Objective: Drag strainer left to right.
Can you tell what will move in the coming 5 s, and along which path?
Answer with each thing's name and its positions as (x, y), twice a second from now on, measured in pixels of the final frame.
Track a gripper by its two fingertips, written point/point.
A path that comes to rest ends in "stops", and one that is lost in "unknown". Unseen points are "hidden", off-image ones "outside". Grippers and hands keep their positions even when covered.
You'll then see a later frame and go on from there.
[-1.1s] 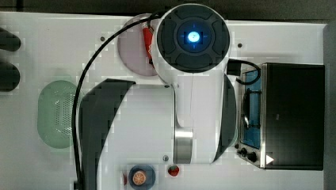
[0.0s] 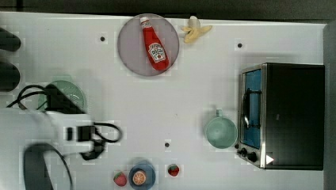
green oval strainer: (61, 114) (61, 114) (61, 114) (65, 115) (70, 118) (84, 116) (98, 115) (121, 113) (143, 111) (162, 109) (170, 108)
gripper: (97, 142)/(73, 120) (63, 149)/(50, 126) (57, 135)/(55, 110) (85, 138)/(84, 117) (93, 128)/(93, 108) (103, 134)/(103, 113) (118, 128)/(119, 107) (140, 124)/(140, 103) (166, 125)/(167, 105) (178, 126)/(178, 105) (186, 125)/(187, 104)

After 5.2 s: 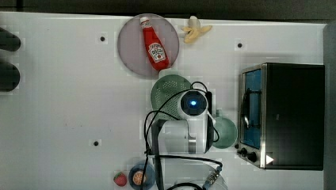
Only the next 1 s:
gripper: (190, 125)/(191, 104) (187, 126)/(183, 104) (187, 128)/(173, 97)

